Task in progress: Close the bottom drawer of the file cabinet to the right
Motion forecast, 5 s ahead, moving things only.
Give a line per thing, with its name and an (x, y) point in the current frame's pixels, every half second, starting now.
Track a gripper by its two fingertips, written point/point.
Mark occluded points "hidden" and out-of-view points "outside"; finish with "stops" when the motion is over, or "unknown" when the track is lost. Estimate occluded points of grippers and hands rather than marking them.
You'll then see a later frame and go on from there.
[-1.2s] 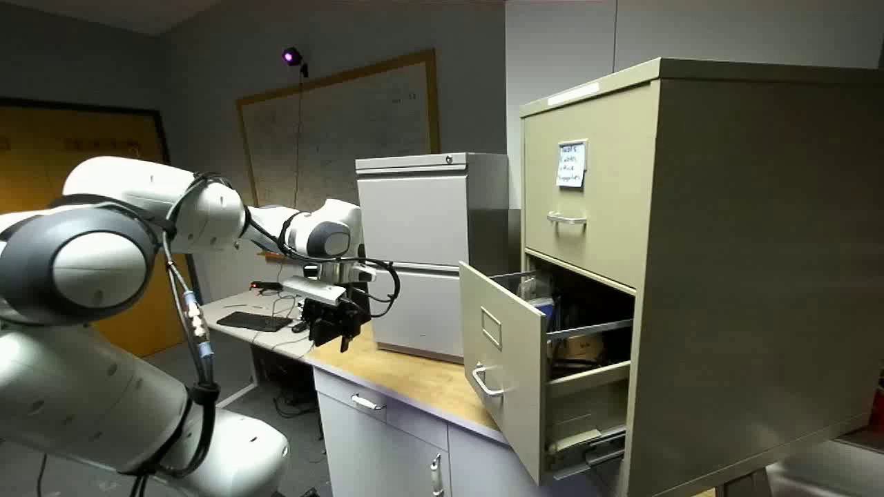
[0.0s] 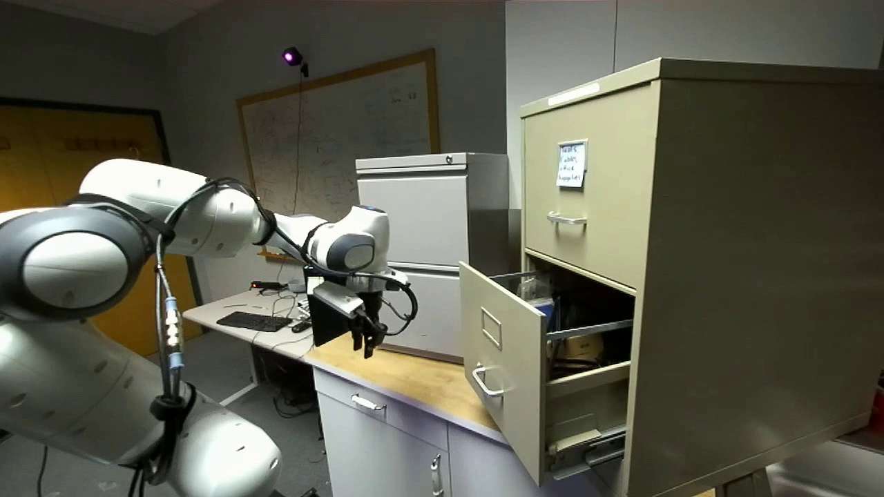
beige file cabinet drawer: (536, 366) (536, 366) (536, 366) (536, 366) (536, 366) (536, 366) (546, 362) (564, 355) stops
gripper: (368, 357)/(358, 349) (393, 372)/(393, 372) (415, 371)/(415, 371) (442, 361)/(442, 360) (468, 343)/(468, 343) (475, 327)/(475, 326) (490, 320)/(490, 320) (501, 317)/(501, 316) (505, 299)/(505, 298) (507, 303)/(507, 302) (510, 312)/(510, 312)

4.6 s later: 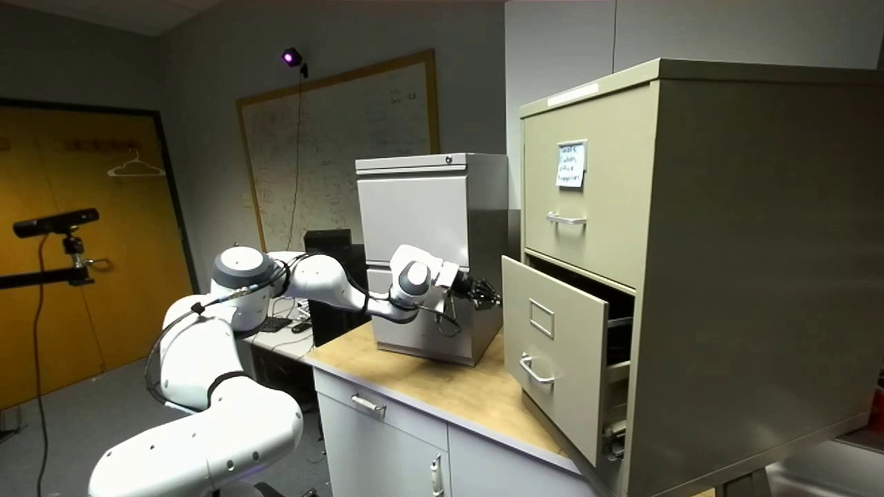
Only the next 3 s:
gripper: (506, 304)/(506, 304) (508, 317)/(508, 317) (492, 347)/(492, 347) (507, 359)/(507, 358) (512, 323)/(512, 323) (526, 307)/(526, 306) (546, 305)/(546, 305)

